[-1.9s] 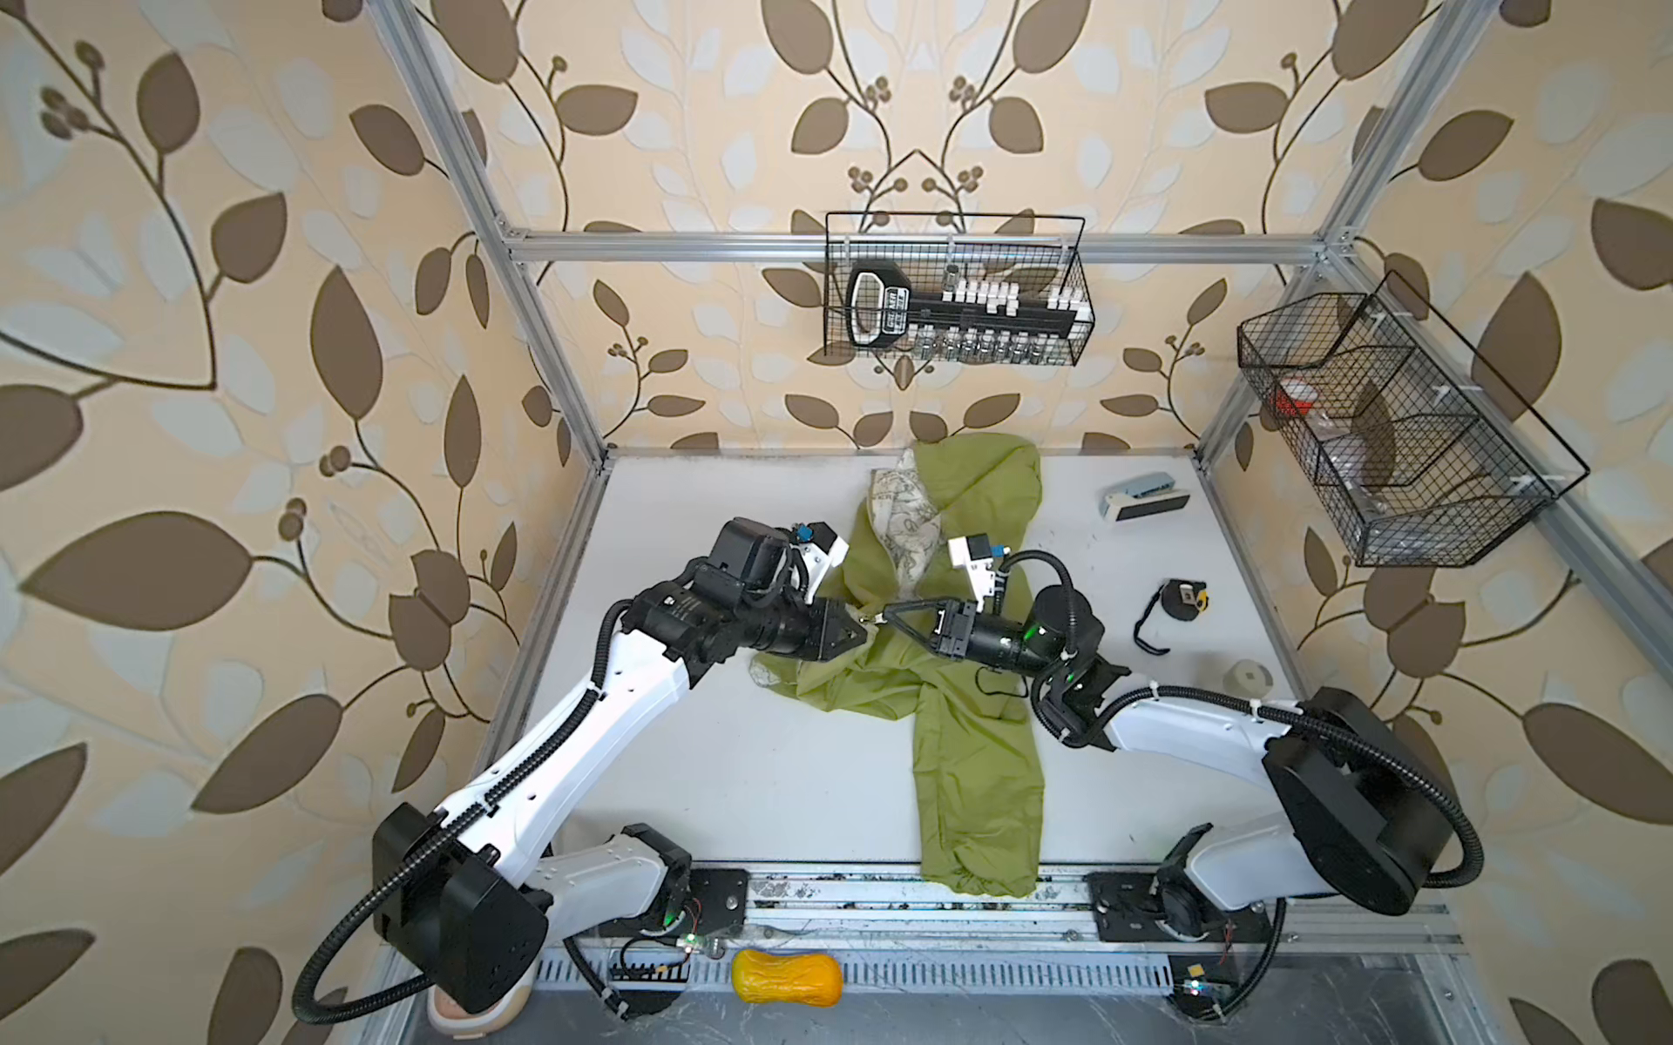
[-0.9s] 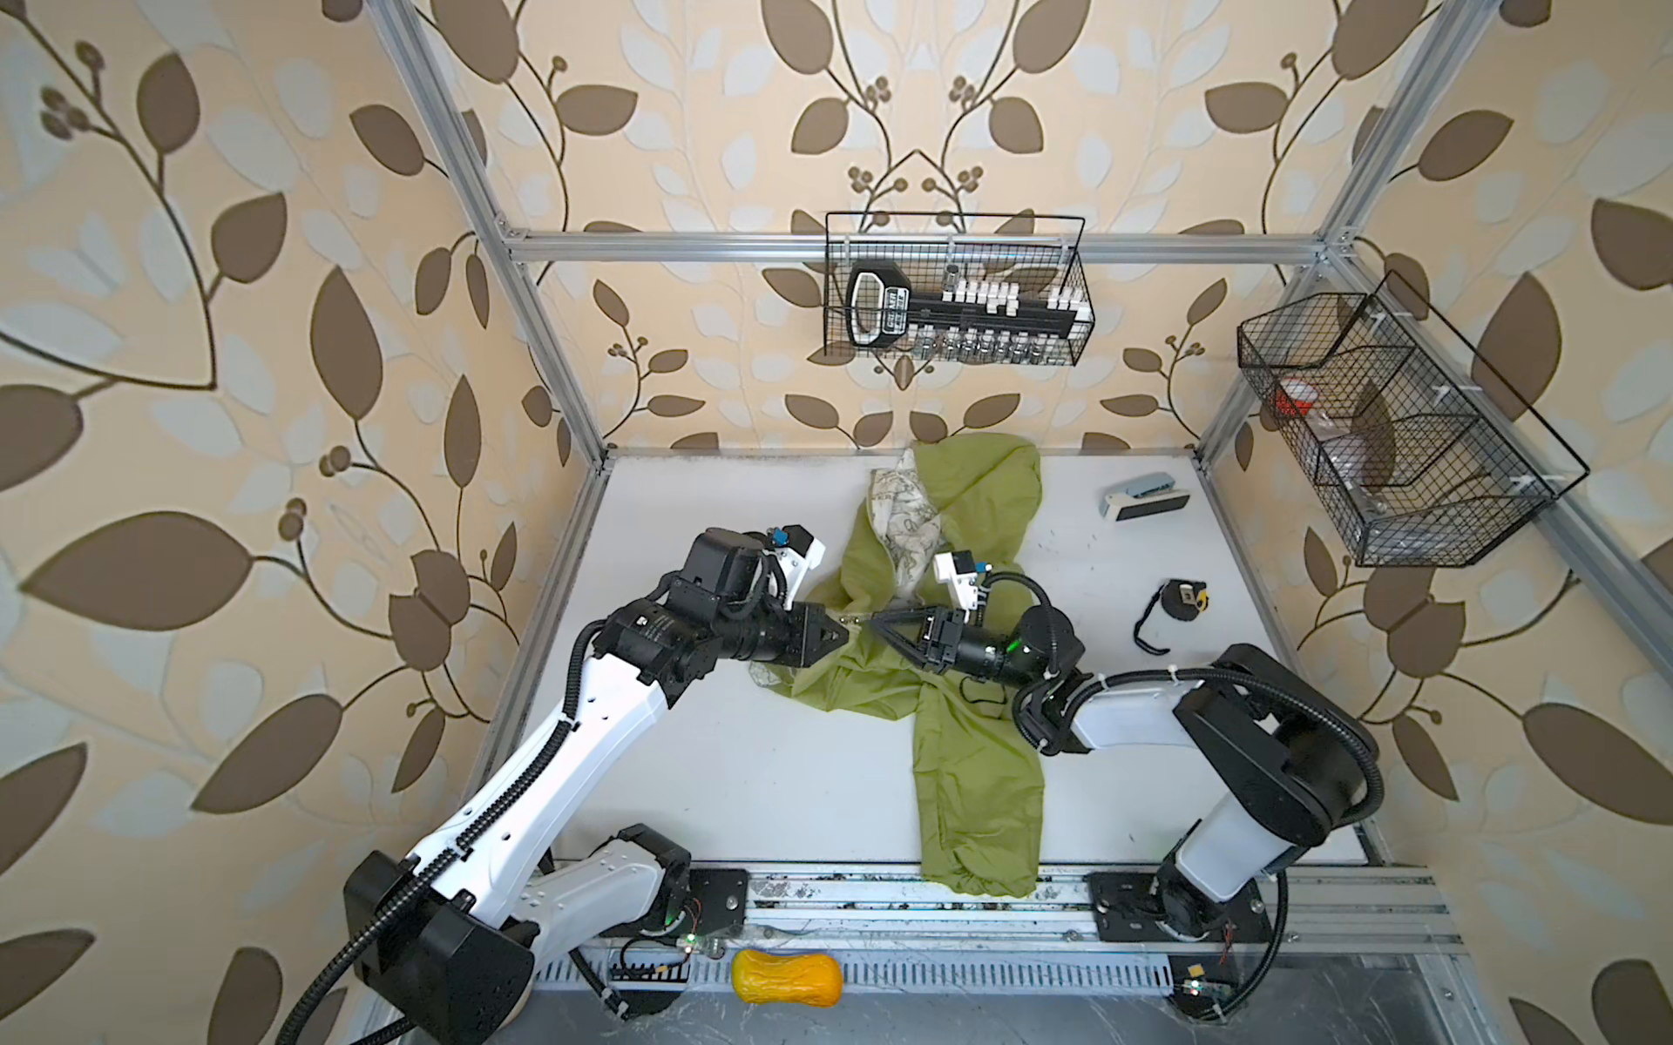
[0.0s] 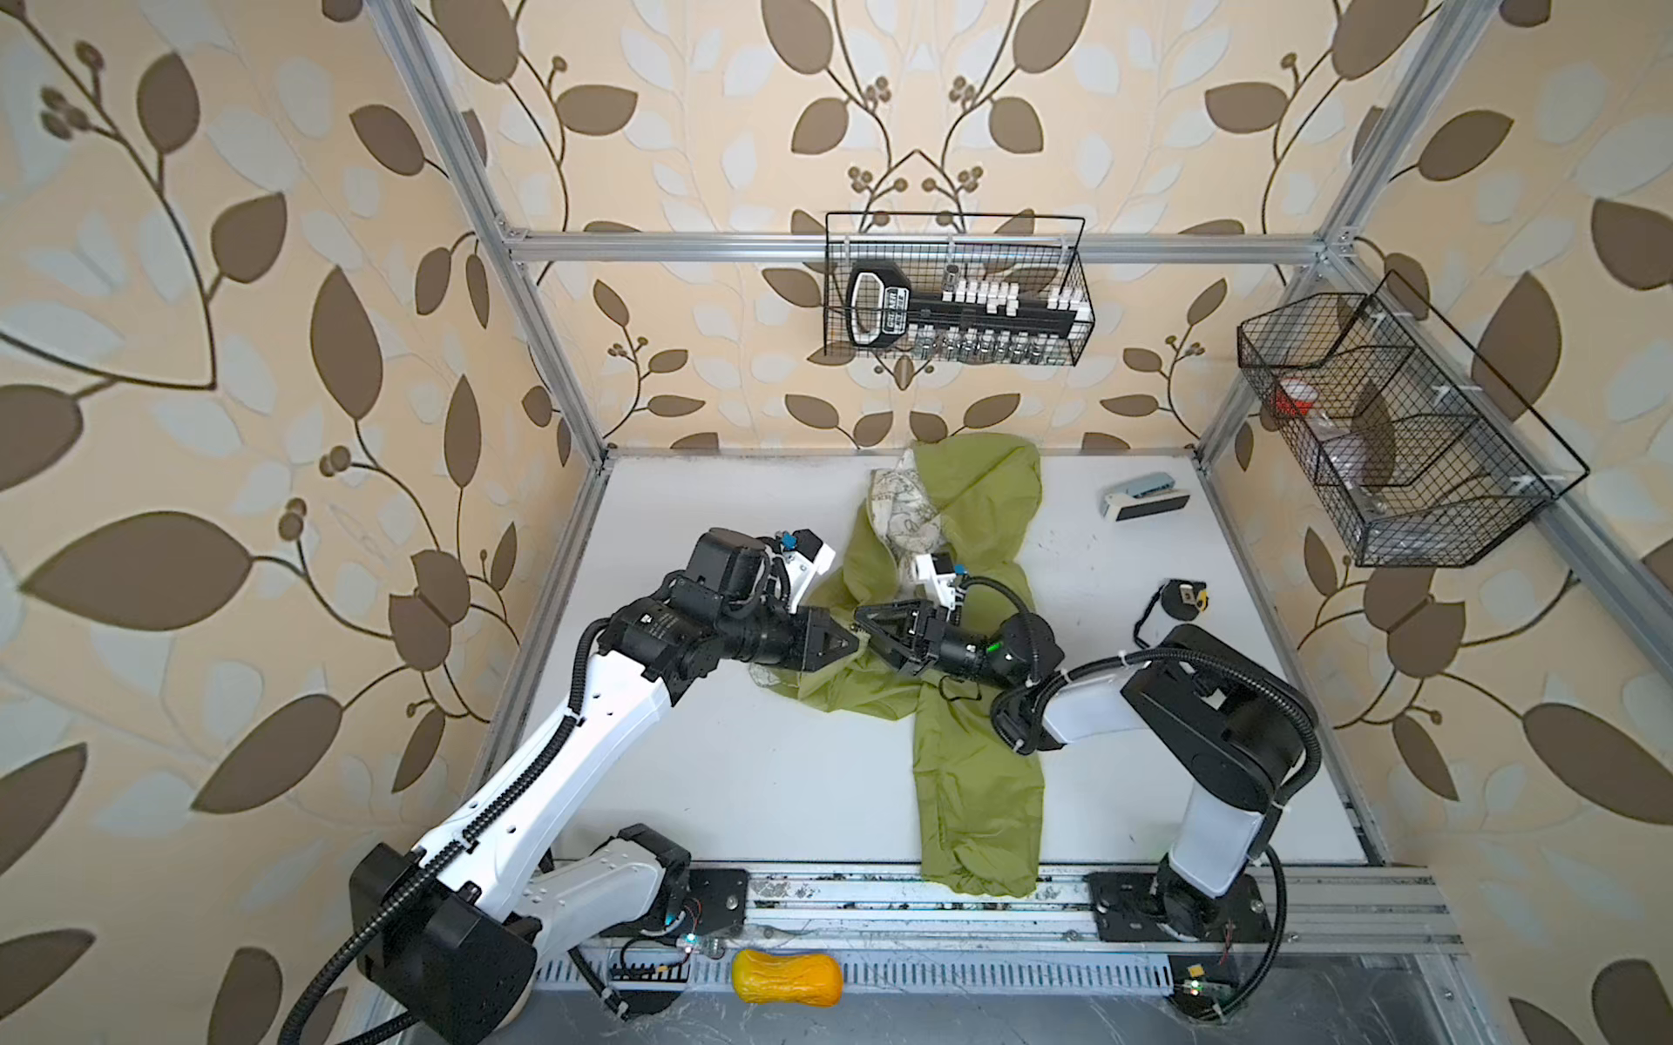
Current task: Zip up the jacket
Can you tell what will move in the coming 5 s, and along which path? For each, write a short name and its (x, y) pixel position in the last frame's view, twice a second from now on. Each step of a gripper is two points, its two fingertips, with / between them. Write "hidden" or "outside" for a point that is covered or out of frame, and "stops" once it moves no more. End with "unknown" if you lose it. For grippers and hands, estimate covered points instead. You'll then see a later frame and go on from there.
olive green jacket: (941, 645) (941, 645) (941, 645) (941, 645) (941, 645) (941, 645) (940, 640) (937, 613) (934, 586) (916, 581) (887, 593)
left gripper: (860, 640)/(857, 648) (860, 637)/(857, 645) (863, 637)/(860, 645) (863, 637)/(860, 645) (854, 632)/(853, 640) (840, 624)/(840, 631) (827, 595)/(827, 603) (829, 489)/(830, 497) (831, 382)/(833, 390) (792, 376)/(794, 384) (725, 437)/(728, 445)
right gripper: (855, 609)/(857, 622) (855, 606)/(857, 622) (863, 609)/(865, 622) (865, 611)/(865, 622) (865, 615)/(865, 625) (870, 619)/(870, 627) (885, 602)/(885, 610) (919, 514)/(919, 522) (953, 427)/(953, 435) (963, 414)/(963, 422) (955, 452)/(955, 459)

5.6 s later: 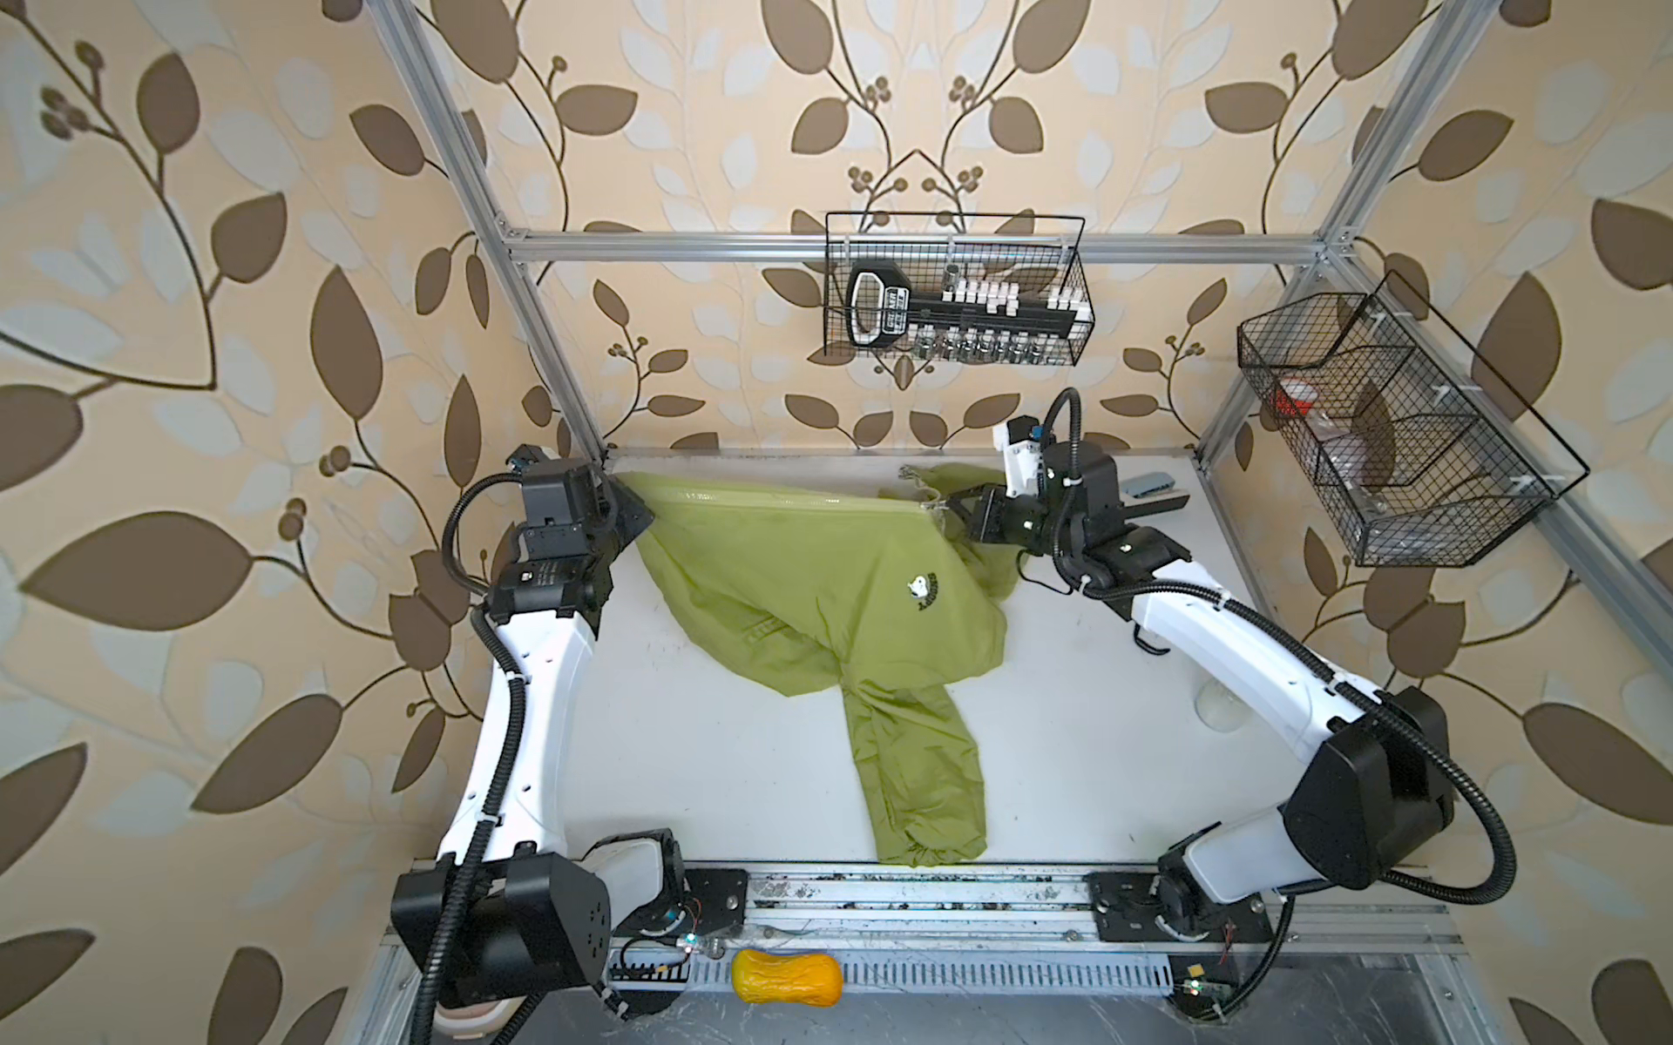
olive green jacket: (852, 606) (800, 583) (789, 588) (805, 603) (805, 603) (822, 560) (838, 525) (850, 559) (857, 596) stops
left gripper: (646, 509)/(648, 517) (638, 394)/(643, 402) (656, 444)/(661, 452) (680, 546)/(682, 554) (680, 546)/(682, 554) (661, 428)/(665, 436) (635, 363)/(640, 370) (636, 500)/(640, 508) (654, 607)/(657, 615) (649, 624)/(652, 632) (643, 592)/(646, 600)
right gripper: (946, 496)/(946, 504) (1043, 405)/(1053, 447) (933, 483)/(944, 515) (951, 512)/(944, 536) (962, 522)/(957, 533) (1043, 481)/(1039, 490) (1101, 448)/(1098, 456) (1109, 526)/(1107, 535) (1045, 584)/(1044, 597) (915, 554)/(917, 572) (865, 552)/(865, 566)

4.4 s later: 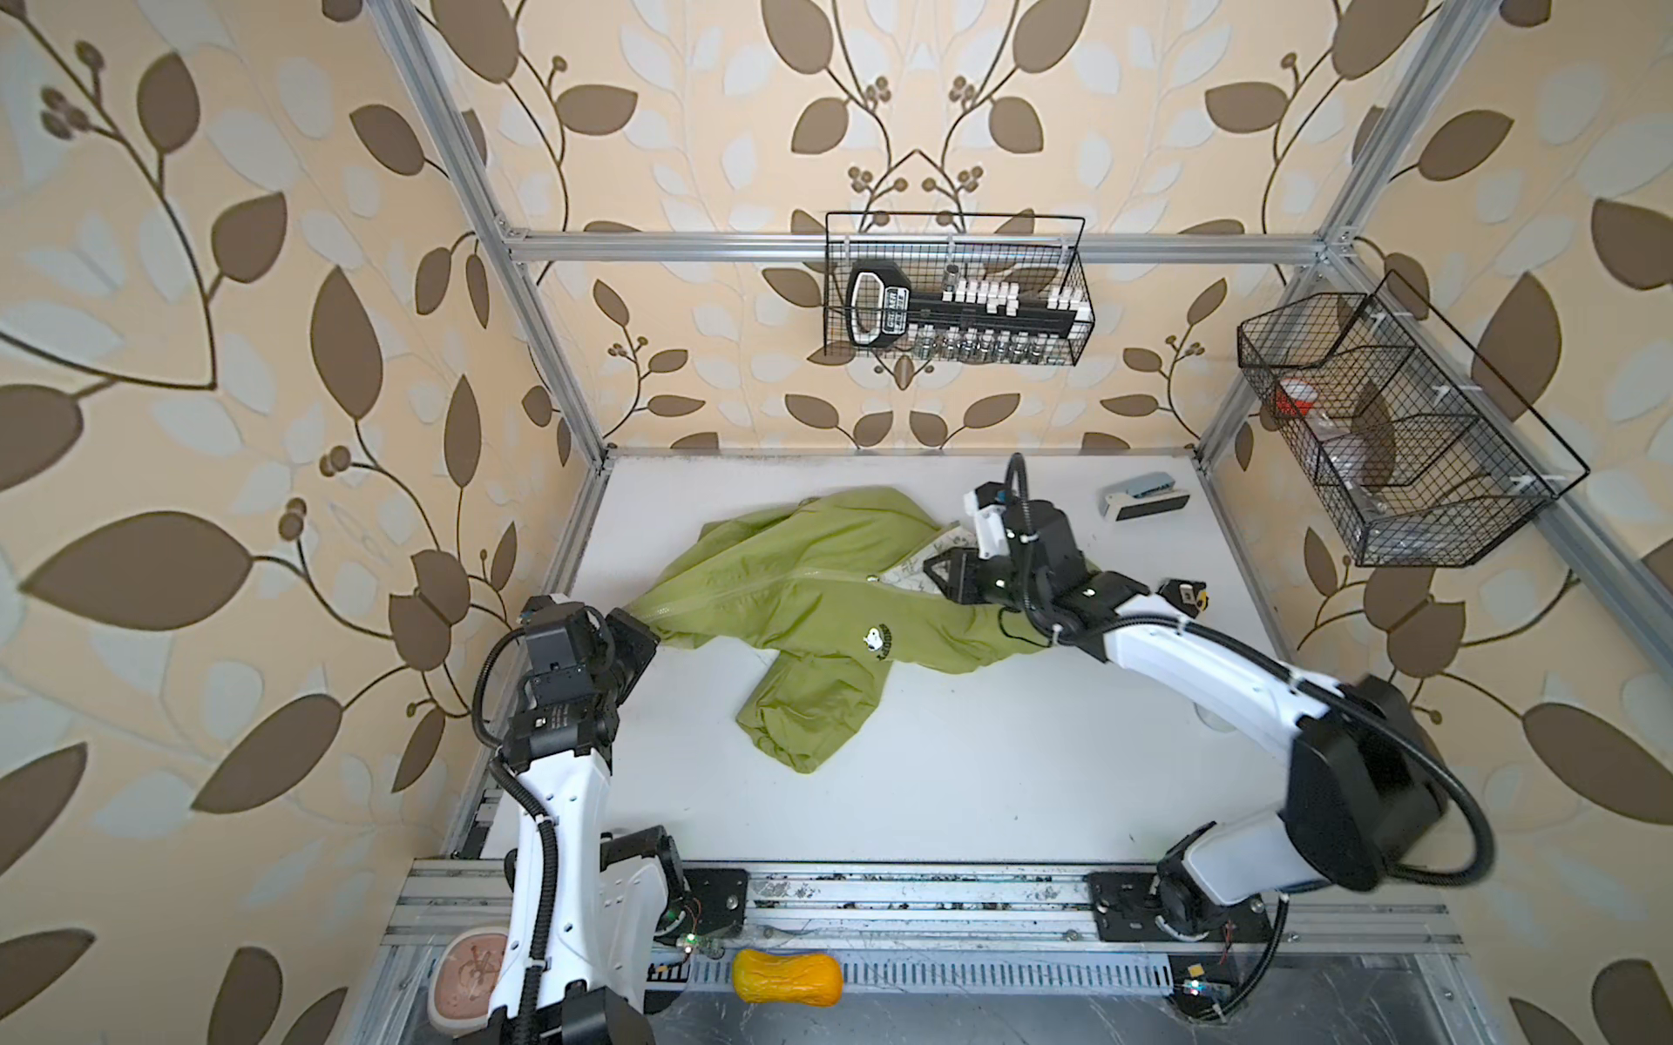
olive green jacket: (855, 601) (855, 601) (852, 598) (859, 589) (852, 580) (850, 580) (842, 572) (826, 565) (817, 573) (836, 596) (829, 604)
left gripper: (651, 630)/(653, 637) (643, 601)/(646, 609) (640, 556)/(646, 564) (681, 458)/(684, 466) (742, 371)/(745, 379) (742, 374)/(745, 381) (748, 340)/(750, 347) (745, 321)/(748, 329) (745, 334)/(748, 341) (726, 429)/(731, 439) (700, 544)/(709, 565)
right gripper: (928, 556)/(931, 575) (863, 546)/(863, 562) (876, 577)/(876, 585) (885, 549)/(887, 560) (891, 528)/(902, 549) (876, 554)/(884, 575) (863, 525)/(876, 551) (853, 497)/(866, 537) (867, 511)/(876, 533) (885, 513)/(889, 522) (877, 543)/(878, 551)

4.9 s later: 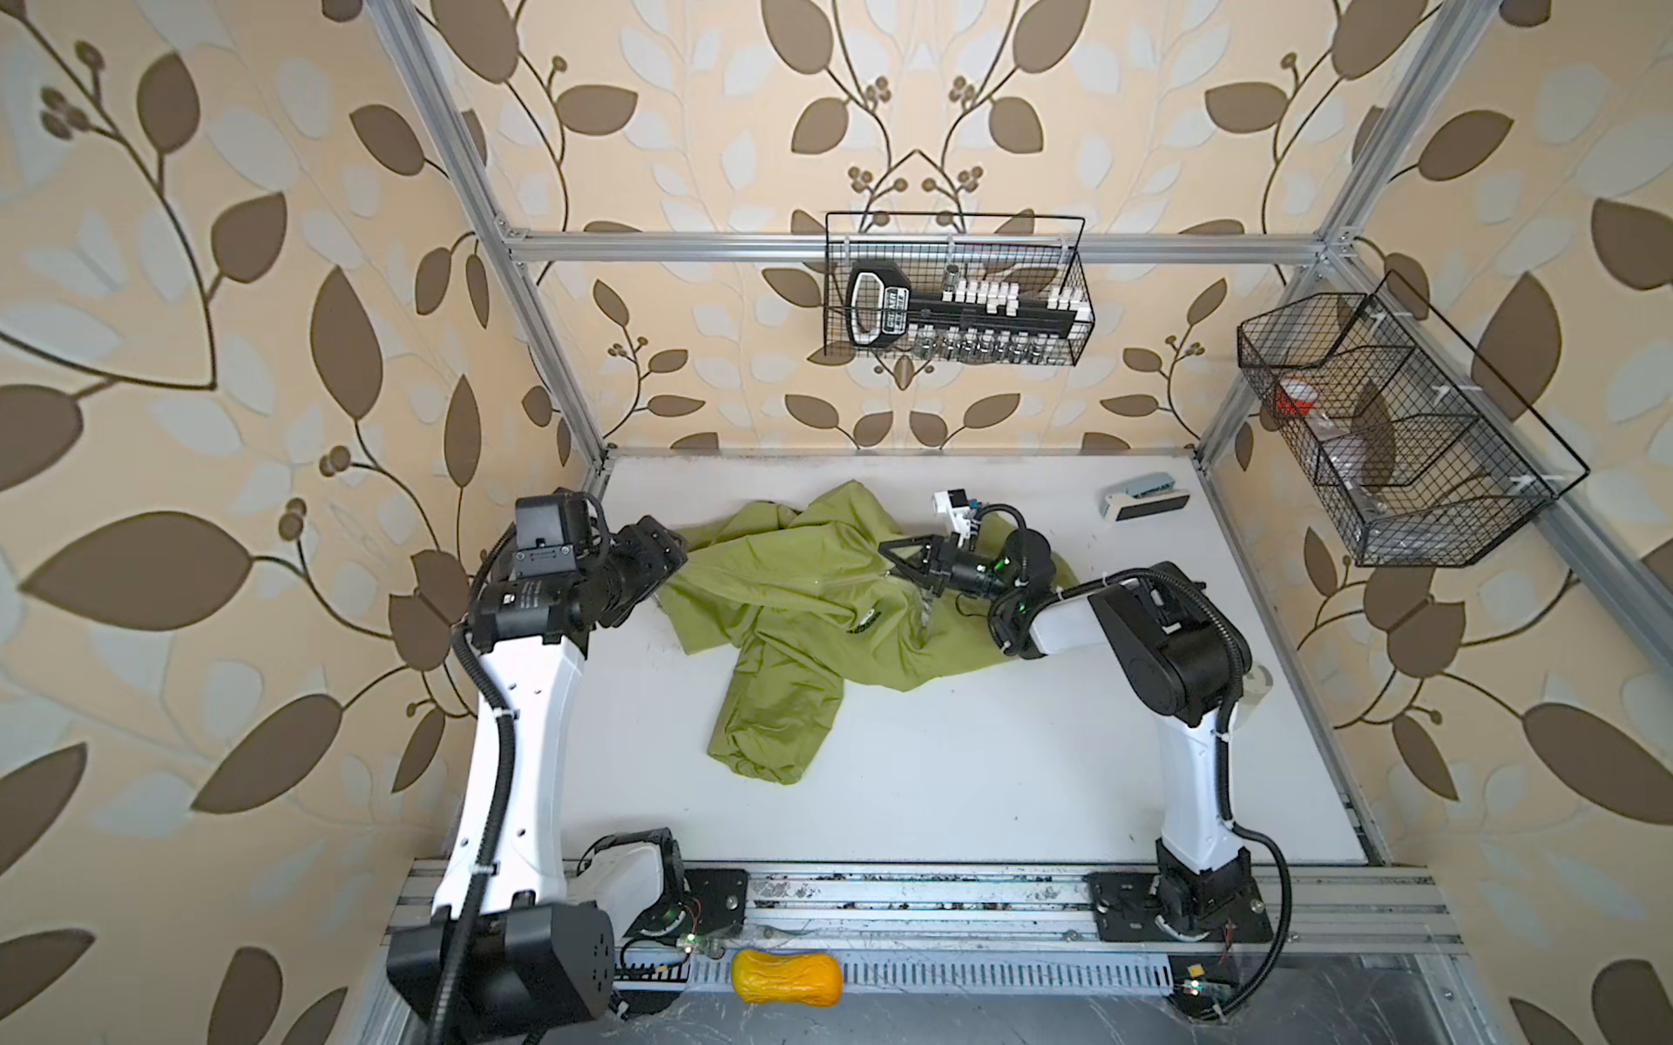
olive green jacket: (829, 603) (829, 607) (829, 609) (829, 609) (829, 610) (831, 613) (838, 617) (848, 622) stops
left gripper: (680, 536)/(687, 556) (756, 567)/(770, 588) (855, 578)/(875, 599) (865, 548)/(881, 589) (855, 554)/(864, 579) (850, 550)/(854, 562) (860, 525)/(862, 533) (878, 508)/(878, 516) (888, 499)/(888, 507) stops
right gripper: (878, 543)/(878, 551) (875, 542)/(876, 551) (875, 534)/(878, 542) (876, 533)/(878, 543) (879, 536)/(880, 546) (880, 540)/(880, 550) (881, 543)/(882, 551) (900, 524)/(903, 535) (903, 529)/(910, 548) (910, 527)/(918, 548) (921, 525)/(928, 546)

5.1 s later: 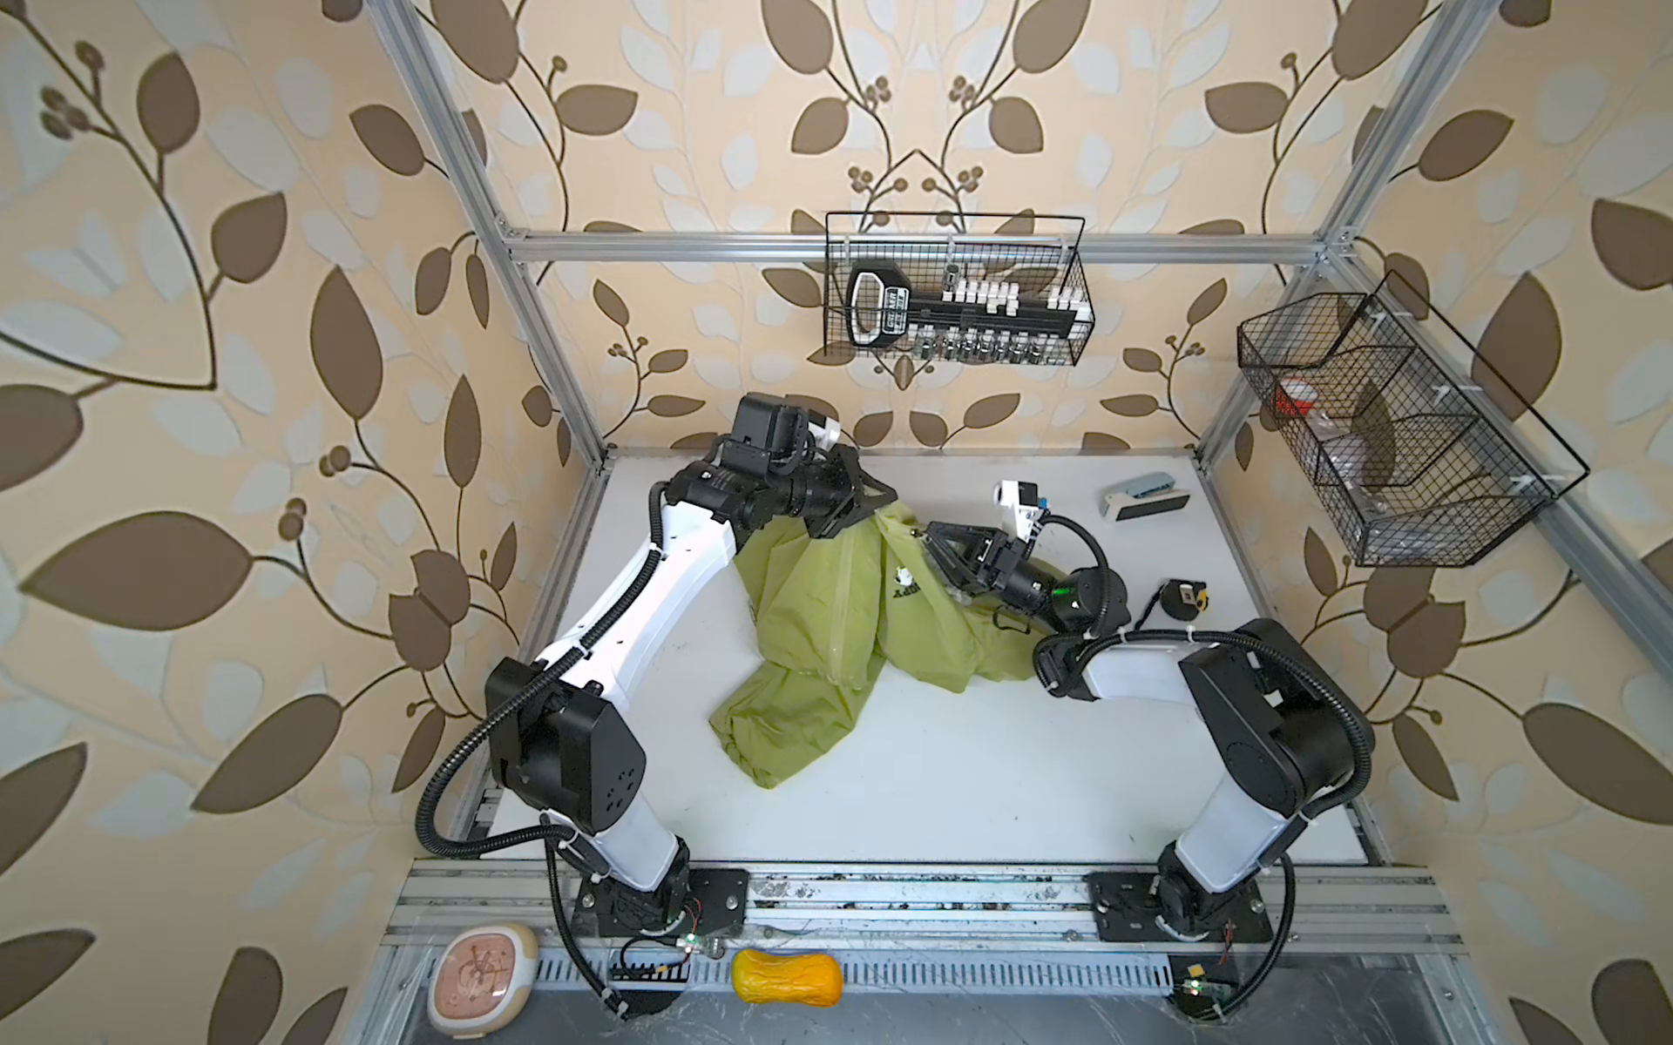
olive green jacket: (857, 622) (857, 622) (857, 622) (852, 617) (839, 619) (836, 619) (839, 603) (846, 536) (863, 559) stops
left gripper: (897, 489)/(897, 496) (894, 489)/(894, 496) (894, 489)/(894, 496) (860, 489)/(860, 496) (816, 499)/(816, 507) (792, 507)/(792, 515) (792, 475)/(792, 483) (808, 429)/(807, 439) (734, 498)/(732, 521) (680, 485)/(703, 529) (684, 583)/(712, 603)
right gripper: (925, 525)/(931, 546) (923, 530)/(925, 541) (923, 530)/(925, 541) (931, 536)/(933, 543) (946, 549)/(946, 556) (967, 549)/(967, 556) (973, 507)/(973, 515) (1002, 465)/(1002, 473) (1032, 543)/(1031, 562) (1090, 505)/(1087, 548) (1092, 585)/(1087, 625)

